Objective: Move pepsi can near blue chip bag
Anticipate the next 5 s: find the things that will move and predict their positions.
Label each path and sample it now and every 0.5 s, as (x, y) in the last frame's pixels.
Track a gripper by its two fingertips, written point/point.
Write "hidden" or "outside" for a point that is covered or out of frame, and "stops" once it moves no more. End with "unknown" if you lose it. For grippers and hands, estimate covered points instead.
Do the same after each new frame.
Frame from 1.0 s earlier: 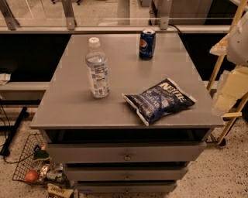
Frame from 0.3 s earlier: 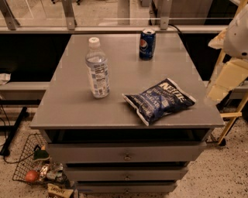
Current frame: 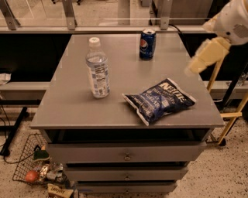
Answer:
blue pepsi can: (147, 44) (147, 44) (147, 44) (147, 44) (147, 44) (147, 44) (147, 44) (145, 43) (150, 38) (151, 44) (149, 55)
robot gripper with yellow fingers: (187, 73)/(203, 27) (158, 54)/(178, 21) (146, 47)/(166, 21) (141, 47)/(160, 23) (137, 47)/(154, 26) (133, 45)/(148, 28) (129, 43)/(143, 31) (137, 38)/(143, 29) (141, 32)/(148, 24) (142, 37)/(149, 29) (139, 49)/(146, 40)

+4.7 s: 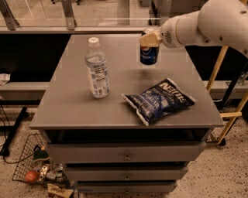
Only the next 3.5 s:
blue pepsi can: (150, 47) (148, 59) (150, 67) (151, 69) stops
robot gripper with yellow fingers: (140, 41)/(147, 32) (139, 53)/(146, 44) (141, 62)/(148, 53) (142, 65)/(149, 56) (143, 66)/(150, 57) (143, 66)/(150, 57) (143, 67)/(154, 56) (144, 68)/(159, 56)

